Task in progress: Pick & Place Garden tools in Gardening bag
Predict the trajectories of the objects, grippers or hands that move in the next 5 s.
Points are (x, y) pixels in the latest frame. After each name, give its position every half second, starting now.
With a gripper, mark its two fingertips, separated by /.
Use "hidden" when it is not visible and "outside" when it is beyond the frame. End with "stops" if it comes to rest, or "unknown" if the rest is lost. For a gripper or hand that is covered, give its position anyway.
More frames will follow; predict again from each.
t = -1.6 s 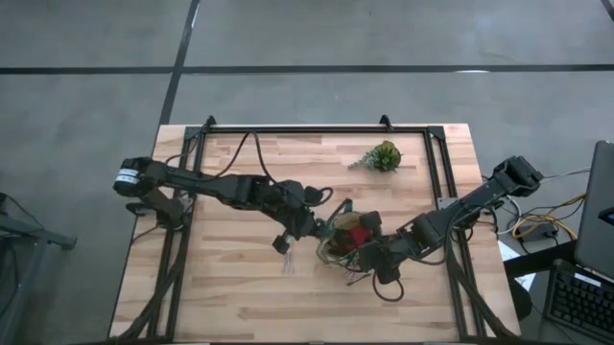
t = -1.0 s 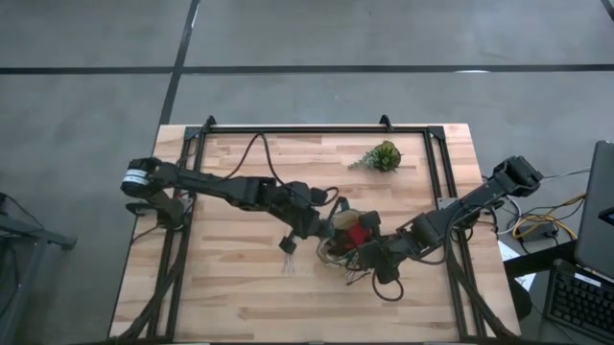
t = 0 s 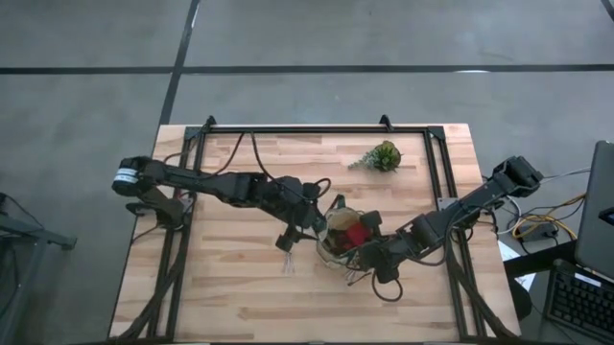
robot's left gripper: (325, 221)/(317, 238) (303, 222)/(296, 238) (287, 198)/(285, 216) (300, 209)/(300, 224) (312, 224)/(311, 229) (316, 236)/(316, 238) (320, 228)/(319, 231) (320, 216)/(319, 224) (318, 220)/(316, 229) (316, 215)/(314, 224) (299, 240)/(297, 249)
robot's right gripper: (358, 248)/(358, 248) (360, 249)/(360, 249) (360, 249)/(360, 249) (359, 250)/(359, 250) (358, 249)/(358, 249) (356, 247)/(356, 247) (355, 245)/(355, 245) (355, 248)/(354, 243) (358, 251)/(355, 237) (365, 249)/(363, 236) (368, 265)/(365, 253)

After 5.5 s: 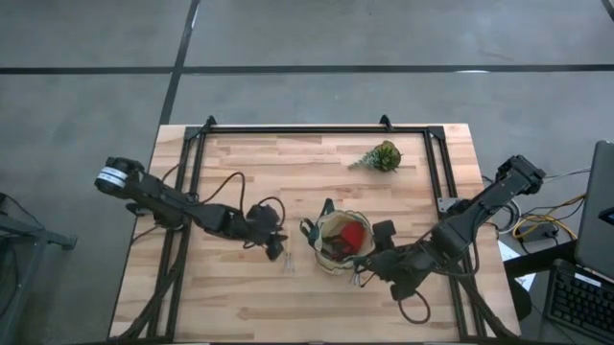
small wooden-handled rake: (289, 251) (289, 251) (288, 251) (285, 251) (281, 254) (293, 260) (305, 259) (307, 259) (306, 252) (304, 240) (302, 229)
robot's left gripper: (284, 229)/(288, 237) (284, 227)/(293, 239) (284, 231)/(291, 243) (283, 236)/(285, 239) (283, 244)/(284, 248) (294, 258)/(294, 263) (303, 255)/(303, 260) (306, 255)/(306, 260) (307, 255)/(307, 260) (308, 247)/(308, 260) (291, 219)/(295, 239)
robot's right gripper: (370, 268)/(367, 257) (368, 264)/(366, 256) (368, 263)/(366, 258) (367, 263)/(366, 259) (348, 268)/(347, 262) (322, 262)/(320, 246) (313, 268)/(310, 252) (313, 267)/(310, 253) (312, 261)/(311, 257) (314, 262)/(313, 258) (319, 241)/(319, 238)

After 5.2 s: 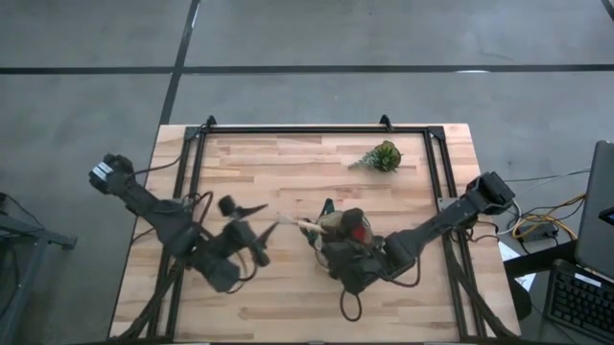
small wooden-handled rake: (301, 224) (302, 219) (303, 215) (304, 212) (305, 213) (307, 216) (311, 224) (316, 232) (320, 240) (324, 246) (327, 252)
robot's left gripper: (270, 205)/(280, 222) (252, 203)/(265, 214) (272, 206)/(282, 218) (277, 202)/(287, 215) (280, 206)/(283, 210) (282, 208)/(282, 209) (282, 212)/(282, 212) (293, 234)/(294, 234) (314, 240)/(314, 240) (314, 238)/(314, 238) (319, 244)/(319, 245)
robot's right gripper: (321, 231)/(322, 228) (324, 222)/(325, 219) (324, 221)/(326, 218) (324, 221)/(326, 219) (324, 222)/(325, 219) (322, 225)/(325, 219) (330, 224)/(333, 217) (352, 211)/(356, 202) (356, 204)/(361, 195) stops

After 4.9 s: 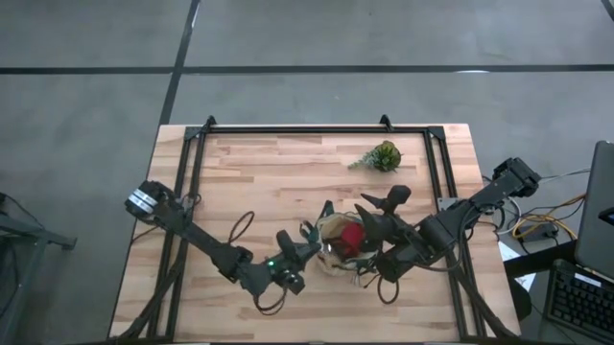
small wooden-handled rake: (327, 251) (329, 253) (330, 256) (331, 259) (332, 264) (331, 265) (332, 265) hidden hidden hidden hidden
robot's left gripper: (320, 247)/(320, 247) (323, 244)/(323, 244) (324, 244)/(324, 244) (325, 254)/(325, 254) (326, 257)/(326, 259) (320, 246)/(321, 254) (326, 258)/(325, 269) (317, 253)/(317, 265) (316, 253)/(316, 266) (316, 252)/(316, 265) (315, 247)/(317, 259)
robot's right gripper: (356, 204)/(361, 195) (356, 203)/(361, 195) (356, 204)/(361, 195) (356, 203)/(360, 196) (355, 204)/(361, 195) (355, 216)/(359, 205) (356, 223)/(359, 212) (368, 265)/(366, 253) (377, 301)/(374, 291) (378, 309)/(376, 299) (372, 293)/(371, 282)

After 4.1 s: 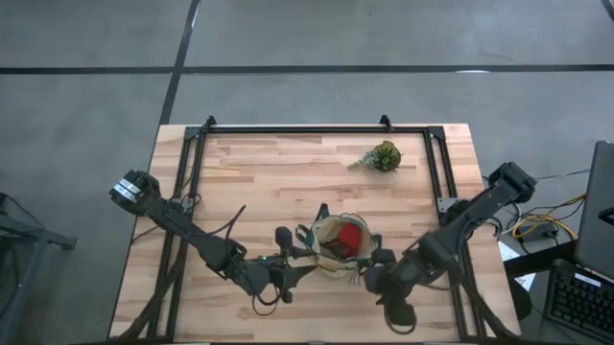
small wooden-handled rake: (354, 265) (354, 265) (354, 265) (354, 265) (354, 265) (354, 265) (354, 265) (356, 267) (359, 270) (343, 283) (327, 297)
robot's left gripper: (316, 253)/(316, 266) (315, 249)/(316, 262) (315, 247)/(317, 259) (313, 247)/(315, 260) (299, 265)/(299, 278) (297, 266)/(297, 279) (297, 266)/(297, 280) (297, 267)/(297, 280) (295, 266)/(295, 279) (295, 272)/(294, 285) (300, 298)/(295, 311)
robot's right gripper: (378, 305)/(375, 295) (377, 306)/(375, 295) (368, 288)/(367, 278) (371, 311)/(373, 300) (364, 308)/(367, 298) (359, 296)/(363, 285) (360, 291)/(363, 283) (359, 288)/(361, 283) (360, 288)/(360, 288) (350, 305)/(351, 305) (331, 326)/(331, 326)

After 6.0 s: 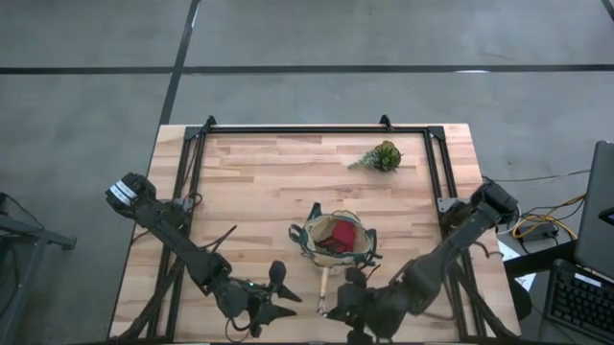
small wooden-handled rake: (323, 290) (329, 279) (329, 272) (330, 266) (332, 264) stops
robot's left gripper: (301, 302)/(296, 314) (301, 302)/(296, 314) (300, 302)/(295, 314) (300, 302)/(295, 314) (300, 302)/(295, 314) (300, 302)/(295, 314) (300, 301)/(295, 314) (302, 289)/(301, 298) (300, 275)/(300, 275) (266, 240)/(266, 241) (247, 222)/(247, 222)
robot's right gripper: (329, 317)/(329, 317) (336, 299)/(336, 299) (335, 284)/(335, 284) (334, 273)/(334, 273) (337, 271)/(337, 271) (338, 272)/(339, 270) (340, 272)/(342, 266) (349, 276)/(349, 273) (366, 259)/(366, 259) (380, 239)/(380, 239) (388, 221)/(388, 221)

